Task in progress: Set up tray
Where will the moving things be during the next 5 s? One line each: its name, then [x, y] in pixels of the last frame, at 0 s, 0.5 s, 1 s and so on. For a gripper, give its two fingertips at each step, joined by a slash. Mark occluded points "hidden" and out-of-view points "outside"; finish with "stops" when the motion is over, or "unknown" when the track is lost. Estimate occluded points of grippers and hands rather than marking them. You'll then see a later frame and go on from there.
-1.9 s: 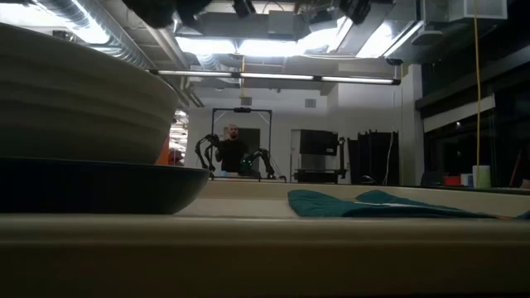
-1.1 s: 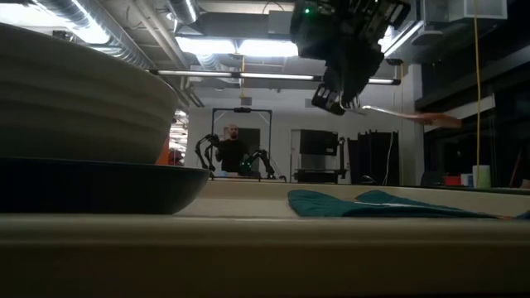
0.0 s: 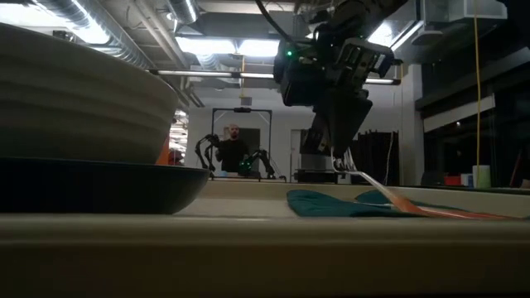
fork with orange handle: [384, 193] [381, 195] [380, 195] [383, 202] [385, 206] stops
robot's right gripper: [337, 157]/[337, 157] [330, 160]/[330, 160] [330, 160]/[330, 161] [330, 166]/[326, 171] [329, 169]/[324, 176] [320, 164]/[314, 174] [289, 43]/[284, 61] outside outside outside outside

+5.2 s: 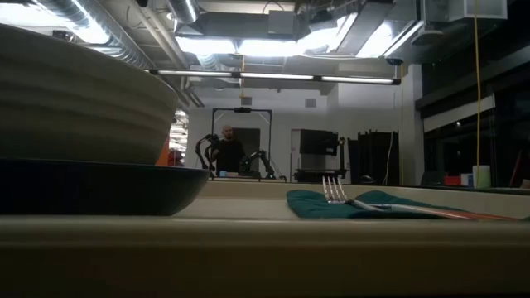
robot's left gripper: outside outside outside [192, 54]/[195, 47] [197, 122]/[204, 115] [182, 146]/[191, 140] [168, 165]/[178, 161] [181, 176]/[190, 172] [179, 179]/[189, 175] [181, 180]/[191, 176] [189, 188]/[198, 183]
robot's right gripper: outside outside outside/[378, 14] outside/[364, 12] outside/[363, 13] [364, 4]/[363, 22] stops

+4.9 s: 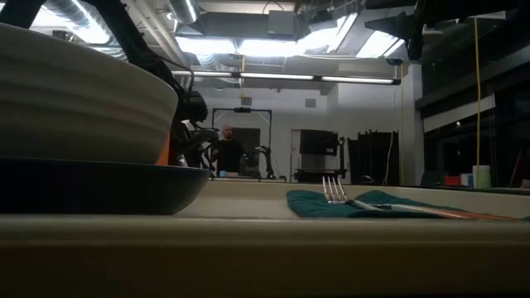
spoon with orange handle: hidden hidden [242, 124] [243, 46] [266, 23] [316, 38] [314, 109] [325, 132] [343, 141] [344, 163] [341, 188]
robot's left gripper: [189, 188]/[198, 183] [198, 182]/[199, 182] [217, 138]/[217, 138] [247, 60]/[247, 60] [253, 41]/[253, 41] [282, 77]/[282, 76] [279, 121]/[279, 121] [280, 137]/[280, 137] [295, 138]/[295, 138] [297, 165]/[297, 165] [301, 179]/[301, 178]
robot's right gripper: [364, 7]/[364, 25] [364, 7]/[364, 25] [364, 7]/[364, 25] outside/[363, 15] outside/[363, 15] outside/[363, 15] [365, 0]/[364, 19] [365, 4]/[364, 22] stops

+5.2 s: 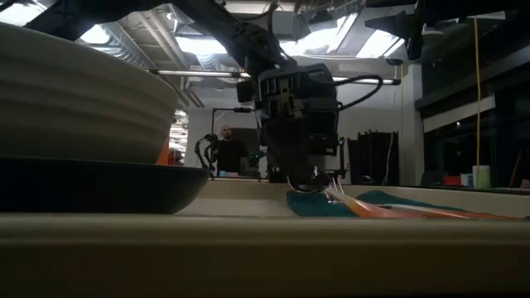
fork with orange handle: [376, 207] [366, 205] stops
spoon with orange handle: [340, 198] [336, 199] [335, 199] [332, 201] stops
robot's left gripper: [302, 179]/[302, 179] [300, 181]/[300, 181] [298, 183]/[298, 181] [298, 189]/[299, 183] [300, 187]/[301, 177] [296, 177]/[297, 166] [312, 113]/[313, 101] [307, 34]/[308, 24] outside outside outside

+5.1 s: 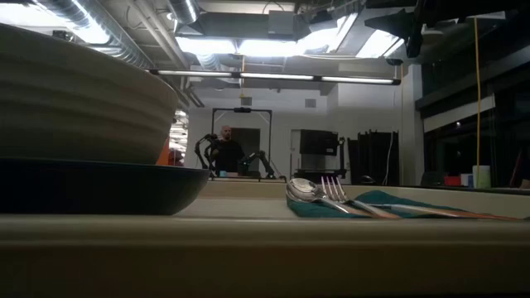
robot's left gripper: outside outside [144, 10]/[146, 2] [147, 23]/[147, 22] [141, 9]/[141, 9] outside outside [125, 12]/[125, 12] [121, 24]/[121, 24] [127, 23]/[127, 23] [139, 54]/[139, 54]
robot's right gripper: [365, 5]/[364, 23] [365, 5]/[364, 23] [365, 6]/[364, 23] [364, 5]/[360, 16] outside [402, 13]/[402, 13] [421, 23]/[420, 23] [427, 19]/[426, 20] [426, 29]/[426, 30] [426, 31]/[426, 32] [426, 34]/[425, 35]

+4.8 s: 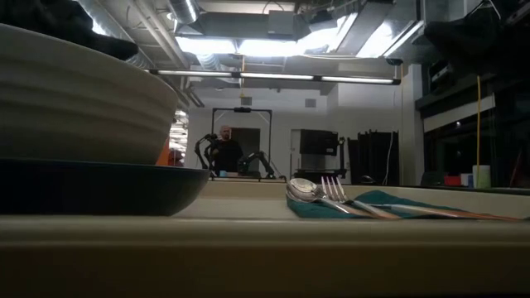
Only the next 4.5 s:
robot's left gripper: [136, 50]/[136, 50] [143, 72]/[143, 72] stops
robot's right gripper: [426, 31]/[426, 32] [423, 56]/[423, 57] [414, 63]/[410, 67] [414, 75]/[411, 78] stops

